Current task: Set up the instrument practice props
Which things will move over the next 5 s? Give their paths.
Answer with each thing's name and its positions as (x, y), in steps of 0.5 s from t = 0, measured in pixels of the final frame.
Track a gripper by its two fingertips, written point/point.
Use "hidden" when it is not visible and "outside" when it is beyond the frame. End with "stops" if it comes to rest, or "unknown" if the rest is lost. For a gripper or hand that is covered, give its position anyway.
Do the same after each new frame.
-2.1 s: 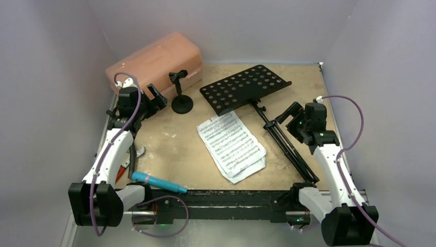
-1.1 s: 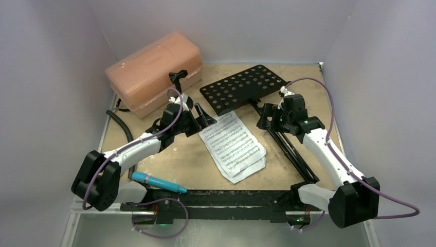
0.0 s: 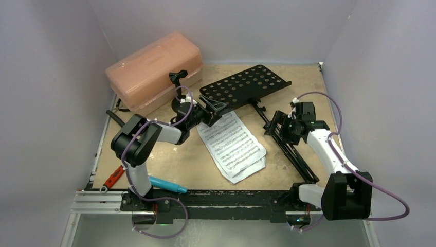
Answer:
left gripper: (202, 96)/(228, 104) (203, 94)/(228, 104) (201, 96)/(223, 110) (214, 105)/(226, 125) (227, 103)/(235, 124) (224, 100)/(231, 121) (217, 102)/(231, 122) (227, 105)/(240, 125) (228, 102)/(243, 120) (222, 100)/(240, 116) (223, 102)/(240, 118)
right gripper: (266, 133)/(282, 141) (266, 133)/(283, 140) (273, 128)/(288, 135) (272, 132)/(287, 140) (267, 134)/(283, 143) (266, 135)/(283, 144) (265, 138)/(282, 148) (265, 137)/(281, 147) (267, 137)/(281, 146) (265, 140)/(281, 149) (264, 142)/(281, 152)

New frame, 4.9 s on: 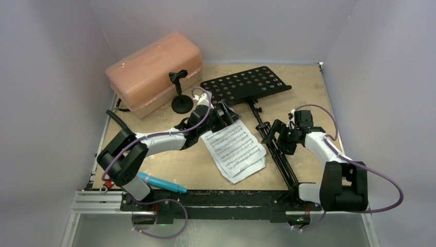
black tripod music stand: (252, 104) (252, 104) (252, 104) (252, 104) (252, 104) (253, 103) (255, 102) (258, 99) (258, 98) stops
left gripper: (223, 101)/(240, 117) (210, 98)/(229, 112) (195, 92)/(218, 102) (199, 91)/(221, 100) (200, 94)/(219, 99) (208, 96)/(221, 98) (216, 95)/(225, 96) (225, 87)/(232, 90) (226, 86)/(233, 88) stops
right gripper: (264, 142)/(281, 152) (264, 134)/(280, 143) (263, 125)/(279, 132) (263, 123)/(279, 130) (261, 119)/(275, 125) (261, 122)/(276, 127) (263, 123)/(277, 128) (267, 117)/(278, 121) (265, 114)/(272, 117) (261, 113)/(268, 116) (259, 115)/(266, 117)

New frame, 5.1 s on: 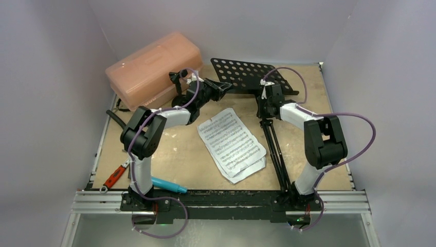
black tripod music stand: (260, 95) (266, 86) (273, 76) (279, 64) (282, 58) (283, 55) (284, 50) (284, 41) (283, 39) (281, 41) (278, 44)
left gripper: (226, 83)/(233, 85) (216, 72)/(234, 79) (215, 69)/(240, 82) (247, 88)/(264, 109) (266, 89)/(276, 110) (269, 95)/(272, 116) (267, 95)/(271, 115) (260, 94)/(271, 111) (258, 96)/(271, 111) (258, 96)/(270, 110) (257, 96)/(267, 109)
right gripper: (259, 115)/(266, 117) (264, 108)/(271, 110) (268, 100)/(276, 103) (271, 91)/(280, 95) (272, 87)/(281, 91) (273, 85)/(282, 90) (273, 81)/(282, 86) (271, 73)/(280, 81) stops

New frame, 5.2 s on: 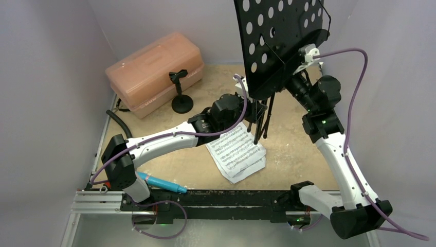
black tripod music stand: (277, 45) (278, 43) (279, 41) (279, 40) (279, 39) (285, 39) (282, 41) (271, 41) (261, 35) (246, 37) (244, 38)
left gripper: (256, 96)/(266, 108) (255, 95)/(265, 106) (254, 94)/(263, 104) (253, 93)/(261, 103) (251, 96)/(257, 107) (246, 107)/(248, 117) (241, 111)/(244, 121) (232, 108)/(235, 118) (225, 107)/(228, 117) stops
right gripper: (272, 71)/(281, 82) (272, 70)/(280, 81) (272, 69)/(280, 79) (271, 68)/(279, 78) (270, 66)/(278, 76) (274, 65)/(280, 74) (271, 67)/(278, 77) (260, 67)/(268, 77) (251, 66)/(259, 74) (242, 68)/(249, 76) (242, 68)/(250, 76)

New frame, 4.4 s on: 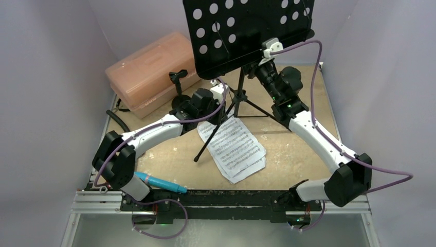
black tripod music stand: (247, 37) (243, 38) (250, 37) (257, 36) (263, 34) (262, 31) (256, 27) (252, 23) (251, 22) stops
left gripper: (224, 108)/(228, 117) (226, 109)/(230, 118) (228, 107)/(231, 116) (230, 106)/(233, 113) (230, 104)/(233, 111) (227, 103)/(232, 108) (223, 100)/(228, 104) (221, 98)/(226, 102) (221, 93)/(226, 99) (216, 67)/(223, 82) (205, 75)/(218, 87)
right gripper: (242, 68)/(249, 76) (242, 68)/(249, 76) (246, 68)/(253, 75) (249, 68)/(256, 75) (253, 67)/(260, 74) (252, 66)/(259, 72) (247, 62)/(255, 68) (244, 59)/(252, 64) (243, 59)/(252, 65) (239, 66)/(254, 78) (244, 83)/(259, 95)

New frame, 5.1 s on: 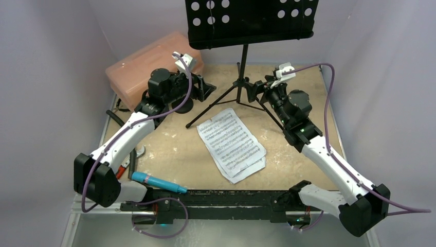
black tripod music stand: (249, 19) (249, 19) (249, 19) (249, 19) (250, 20) (253, 24) (255, 27) stops
left gripper: (202, 77)/(216, 88) (199, 86)/(214, 97) (199, 87)/(215, 100) (199, 87)/(215, 100) (199, 88)/(215, 100) (199, 89)/(214, 102) (200, 91)/(215, 105) (205, 96)/(219, 110) (204, 105)/(217, 118) (194, 119)/(208, 132) (183, 127)/(201, 141)
right gripper: (246, 87)/(261, 100) (243, 88)/(257, 101) (235, 81)/(248, 92) (238, 72)/(247, 79) (240, 71)/(247, 76) (241, 75)/(248, 80) (242, 78)/(249, 83) (241, 78)/(249, 84) (242, 86)/(254, 96) (247, 106)/(262, 120) (247, 131)/(262, 141)

